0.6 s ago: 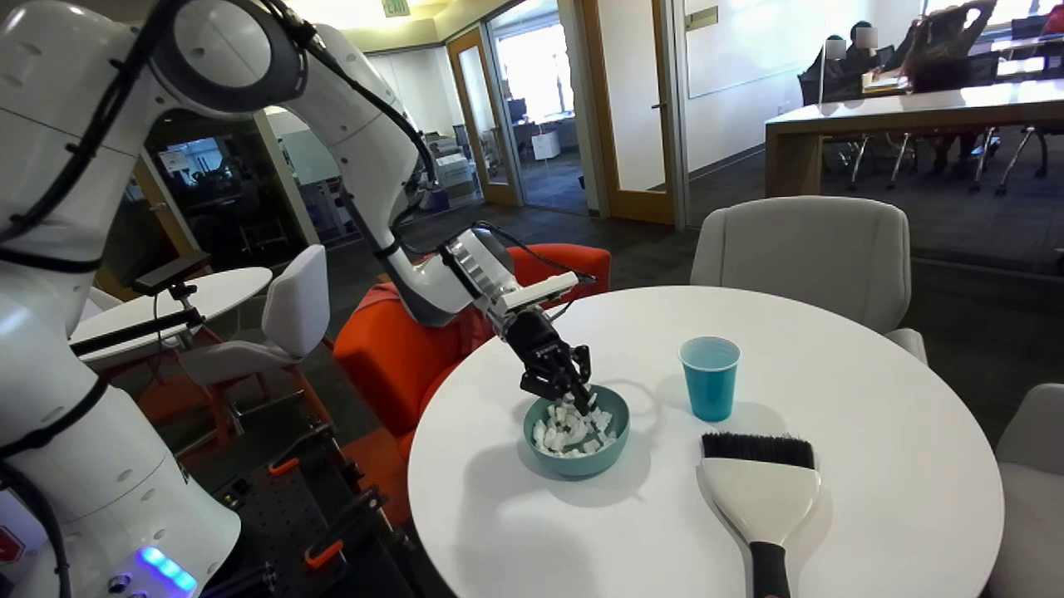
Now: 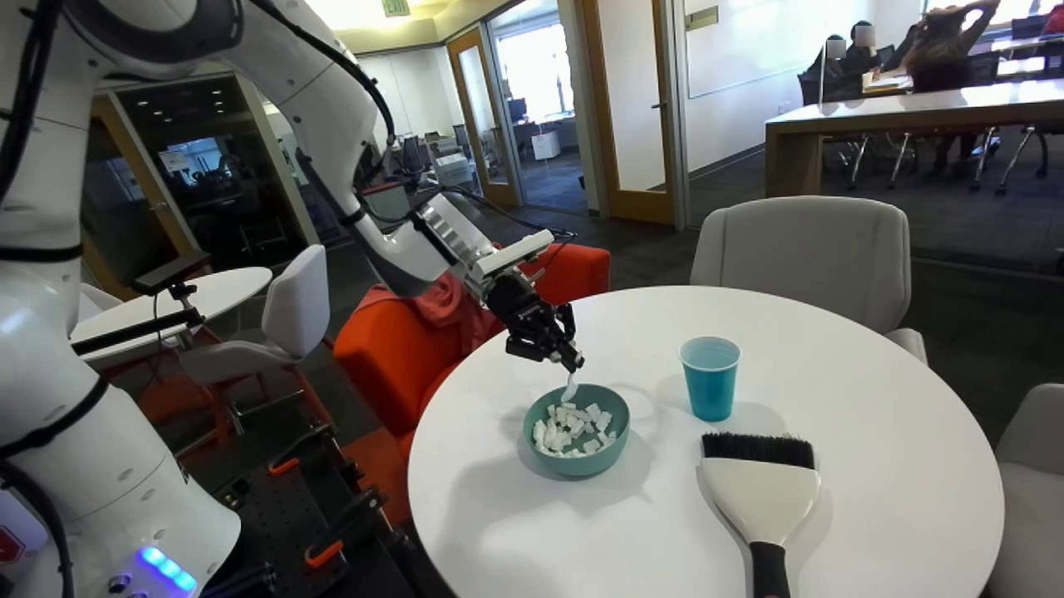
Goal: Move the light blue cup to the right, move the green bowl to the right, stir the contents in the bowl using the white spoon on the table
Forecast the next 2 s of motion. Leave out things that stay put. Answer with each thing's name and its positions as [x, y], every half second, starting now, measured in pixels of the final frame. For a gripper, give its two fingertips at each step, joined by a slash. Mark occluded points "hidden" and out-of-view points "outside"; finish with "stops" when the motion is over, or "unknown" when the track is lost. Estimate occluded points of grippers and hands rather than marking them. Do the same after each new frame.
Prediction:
white plastic spoon: [572, 382] [552, 369] [531, 356] [521, 379] [520, 388]
gripper: [580, 365]/[575, 368] [564, 338]/[561, 341] [546, 341]/[544, 344] [533, 369]/[533, 371] [531, 362]/[532, 374]

